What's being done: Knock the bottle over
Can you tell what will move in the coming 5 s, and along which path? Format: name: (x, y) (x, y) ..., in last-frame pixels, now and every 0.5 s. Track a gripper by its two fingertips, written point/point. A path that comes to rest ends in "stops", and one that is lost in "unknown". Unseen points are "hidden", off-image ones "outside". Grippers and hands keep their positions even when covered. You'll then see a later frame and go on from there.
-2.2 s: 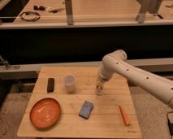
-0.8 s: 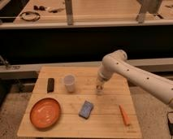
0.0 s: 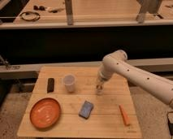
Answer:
robot's right gripper: (97, 83)/(97, 81) (97, 83)/(97, 81) (97, 83)/(97, 81) (97, 83)/(97, 81) (97, 83)/(97, 80) (97, 83)/(97, 79) (97, 83)/(97, 79) (97, 83)/(97, 79) stops

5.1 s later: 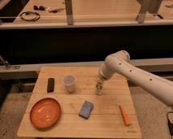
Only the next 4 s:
small clear bottle: (99, 89) (99, 89) (99, 89) (99, 89) (102, 85) (97, 83) (95, 81) stops
robot's right gripper: (96, 83)/(98, 77) (96, 83)/(98, 76) (96, 82)/(98, 76) (96, 83)/(98, 75) (96, 82)/(98, 75) (96, 81)/(97, 75) (95, 80)/(97, 73) (95, 78)/(96, 73) (95, 78)/(96, 73)

